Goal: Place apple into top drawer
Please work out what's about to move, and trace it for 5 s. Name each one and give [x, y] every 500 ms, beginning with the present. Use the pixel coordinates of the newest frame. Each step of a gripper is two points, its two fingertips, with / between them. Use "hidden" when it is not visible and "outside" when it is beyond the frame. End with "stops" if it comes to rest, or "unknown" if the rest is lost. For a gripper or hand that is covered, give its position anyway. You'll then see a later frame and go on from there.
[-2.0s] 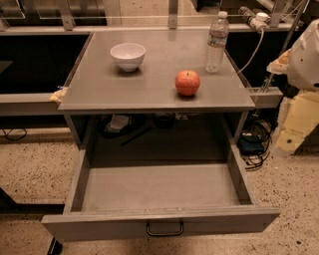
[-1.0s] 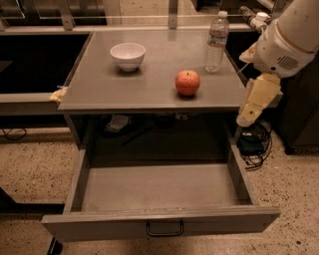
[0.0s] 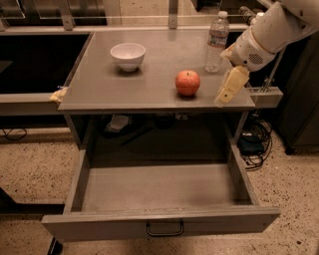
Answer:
red apple: [187, 83] [187, 83] [187, 83] [187, 83] [187, 83] [195, 83] [206, 83] [222, 88] [229, 103] [226, 115] [215, 144]
robot gripper with yellow fingers: [219, 104]/[221, 55] [206, 101]/[209, 57] [193, 100]/[196, 58] [186, 99]/[187, 63] [183, 98]/[182, 75] [194, 98]/[191, 77] [206, 97]/[202, 76] [224, 107]/[218, 81] [231, 124]/[225, 93] [228, 134]/[221, 105] [218, 162]/[209, 135]

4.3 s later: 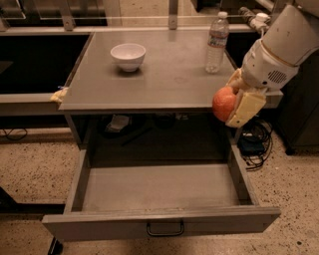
red apple: [229, 105] [219, 135] [211, 153] [207, 163] [205, 169] [202, 173] [199, 174] [196, 175] [196, 175] [196, 176] [196, 178]
robot gripper with yellow fingers: [232, 125]/[225, 95] [221, 153]/[213, 125] [214, 170]/[205, 143] [210, 181]/[201, 154] [209, 186]/[198, 159] [206, 189]/[195, 162] [202, 189]/[191, 163] [199, 190]/[189, 164] [199, 190]/[189, 164] [201, 193]/[189, 160] [208, 203]/[189, 148]

